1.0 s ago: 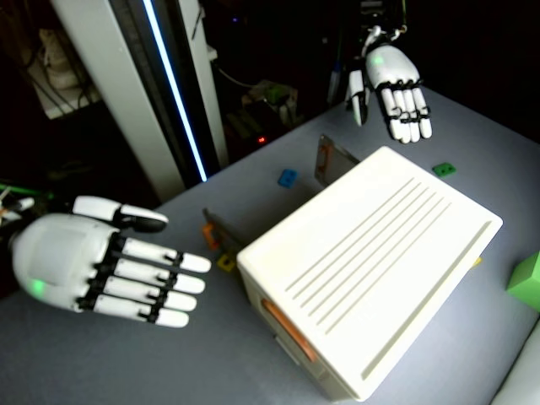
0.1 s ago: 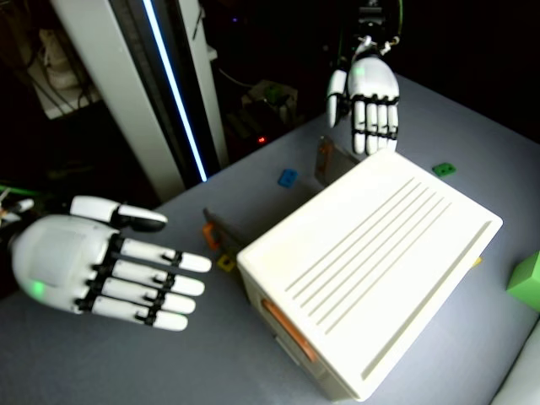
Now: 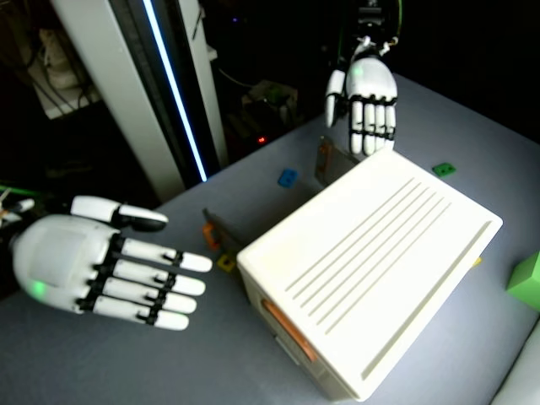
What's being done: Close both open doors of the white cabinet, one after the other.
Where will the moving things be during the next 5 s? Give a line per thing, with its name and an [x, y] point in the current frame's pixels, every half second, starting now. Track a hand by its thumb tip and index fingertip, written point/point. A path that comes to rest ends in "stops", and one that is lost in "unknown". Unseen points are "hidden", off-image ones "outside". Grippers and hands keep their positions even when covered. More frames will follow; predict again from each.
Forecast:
translucent cabinet door with orange handle: [338, 169] [334, 172] [328, 181] [327, 187] hidden hidden hidden hidden hidden hidden hidden
translucent cabinet door with orange handle: [229, 242] [229, 242] [229, 242] [229, 242] [229, 242] [232, 241] [240, 237] [248, 233] [255, 230] [262, 229] hidden
left robot hand: [167, 222]/[212, 266] [167, 223]/[212, 266] [167, 224]/[213, 266] [168, 224]/[212, 267] [167, 221]/[213, 262] [170, 214]/[217, 252] [177, 207]/[225, 242] [183, 201]/[233, 232] [192, 194]/[243, 221] [202, 186]/[257, 208] [213, 182]/[268, 202]
right robot hand: [329, 127]/[355, 154] [321, 129]/[343, 156] [310, 131]/[328, 159] [305, 137]/[321, 167] [306, 138]/[322, 168] [314, 130]/[335, 157] [330, 121]/[361, 142] [346, 112]/[386, 128] [355, 106]/[401, 119] stops

